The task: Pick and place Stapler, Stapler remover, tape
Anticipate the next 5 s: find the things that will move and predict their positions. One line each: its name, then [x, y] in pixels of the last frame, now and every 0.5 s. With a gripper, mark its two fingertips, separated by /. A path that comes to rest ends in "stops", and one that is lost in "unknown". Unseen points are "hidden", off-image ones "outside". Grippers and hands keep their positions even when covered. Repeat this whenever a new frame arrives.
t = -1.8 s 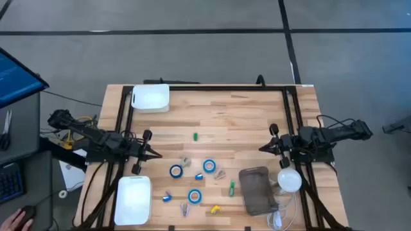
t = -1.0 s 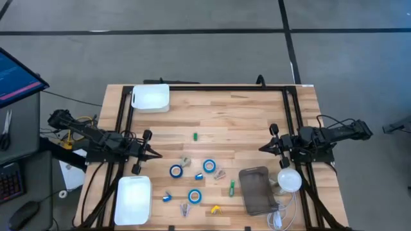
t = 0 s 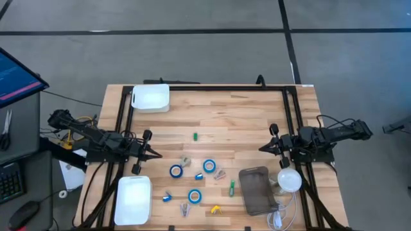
robot's left gripper: [162, 157]/[162, 157] [162, 157]/[162, 157] [162, 153]/[162, 154] [160, 148]/[160, 148] [167, 135]/[167, 135] [181, 131]/[181, 131] [185, 127]/[185, 127] [194, 130]/[194, 130] [191, 133]/[191, 133] [201, 128]/[201, 128] [192, 135]/[196, 136]
robot's right gripper: [259, 149]/[259, 149] [259, 149]/[259, 149] [259, 145]/[259, 145] [263, 129]/[263, 129] [258, 122]/[258, 122] [254, 118]/[254, 118] stops

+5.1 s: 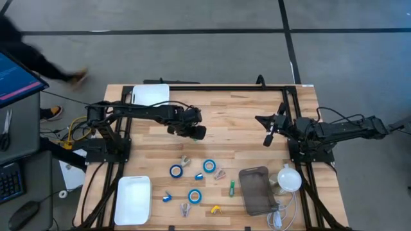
robot's left gripper: [190, 137]/[195, 137] [191, 139]/[196, 140] [194, 141]/[198, 141] [199, 131]/[199, 131] [188, 134]/[188, 134] [204, 133]/[205, 133] [210, 133]/[210, 133] [197, 130]/[197, 130] [195, 133]/[195, 133] [200, 134]/[199, 135] [198, 138]/[193, 142]

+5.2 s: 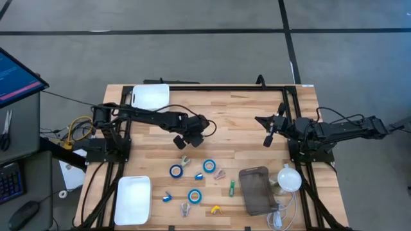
robot's left gripper: [201, 133]/[196, 137] [200, 134]/[196, 138] [199, 133]/[194, 137] [198, 135]/[195, 138] [198, 134]/[196, 136] [194, 110]/[194, 112] [172, 91]/[172, 92] [155, 100]/[155, 102] [154, 97]/[155, 101] [155, 97]/[156, 100] [167, 102]/[167, 102]

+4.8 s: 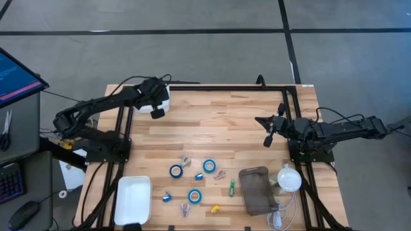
robot's left gripper: [161, 99]/[161, 99] [175, 116]/[175, 116] [179, 139]/[179, 139] [178, 152]/[178, 152] [187, 152]/[187, 152] [189, 152]/[190, 153] [179, 155]/[183, 158] [177, 155]/[182, 158] [181, 158]/[186, 162] [184, 156]/[187, 159] [186, 156]/[187, 157]

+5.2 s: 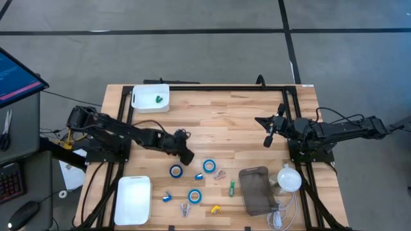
grey staple remover: hidden hidden [171, 160] hidden hidden [135, 194] [136, 194] hidden hidden [145, 194] [145, 194]
robot's left gripper: [189, 151]/[189, 151] [188, 137]/[188, 137] [172, 157]/[173, 157] [152, 184]/[152, 184] [139, 188]/[140, 188] [138, 190]/[138, 190] [138, 189]/[139, 191] [132, 192]/[134, 196] [147, 179]/[147, 179] [164, 143]/[164, 143] [164, 125]/[164, 125]
robot's right gripper: [255, 118]/[255, 118] [255, 118]/[255, 118] [255, 118]/[255, 118] [255, 118]/[255, 118] [255, 118]/[255, 118] [255, 118]/[255, 118] [255, 118]/[255, 118] [255, 118]/[255, 118] [255, 118]/[255, 118] [250, 119]/[250, 119] [228, 144]/[228, 144]

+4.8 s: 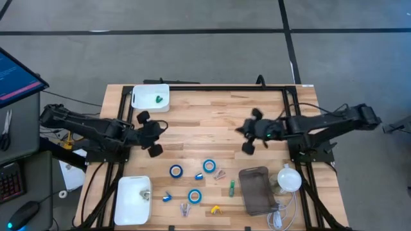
light blue tape roll: [209, 166] [209, 166] [209, 166] [209, 166] [209, 166] [210, 166] [211, 165] [213, 159] [224, 156] hidden hidden
robot's left gripper: [164, 130]/[164, 130] [161, 123]/[161, 123] stops
robot's right gripper: [235, 131]/[235, 131] [225, 154]/[225, 154] [213, 153]/[213, 151] [214, 159]/[214, 153] [210, 161]/[211, 155] [211, 162]/[211, 155] [211, 164]/[211, 158] [208, 156]/[208, 155] [225, 151]/[225, 150] [250, 168]/[250, 167] [253, 181]/[254, 180]

